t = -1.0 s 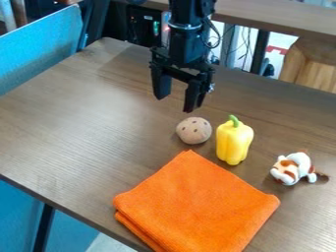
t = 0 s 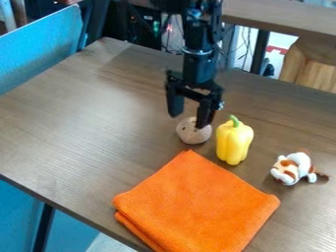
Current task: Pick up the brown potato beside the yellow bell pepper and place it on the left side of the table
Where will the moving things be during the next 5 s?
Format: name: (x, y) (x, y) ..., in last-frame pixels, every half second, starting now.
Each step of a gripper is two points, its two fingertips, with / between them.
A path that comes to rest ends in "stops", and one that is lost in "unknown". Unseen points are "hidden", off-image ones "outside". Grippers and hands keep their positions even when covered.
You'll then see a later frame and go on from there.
brown spotted potato: (194, 130) (190, 128) (180, 126) (130, 98) (45, 104) (20, 117) (17, 124) (13, 127) (10, 127) stops
black robot gripper: (176, 115)/(203, 126) (174, 124)/(198, 135) (169, 133)/(188, 139) (119, 105)/(142, 111) (33, 113)/(57, 119) (8, 124)/(30, 131) (5, 130)/(26, 137) (4, 125)/(31, 133) (21, 88)/(54, 98) (102, 74)/(128, 89) (171, 89)/(196, 103)

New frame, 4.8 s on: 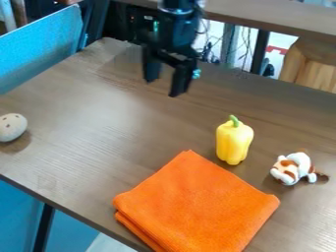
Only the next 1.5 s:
black robot gripper: (152, 80)/(176, 95) (191, 98)/(218, 112) (198, 97)/(225, 112) (205, 95)/(232, 112)

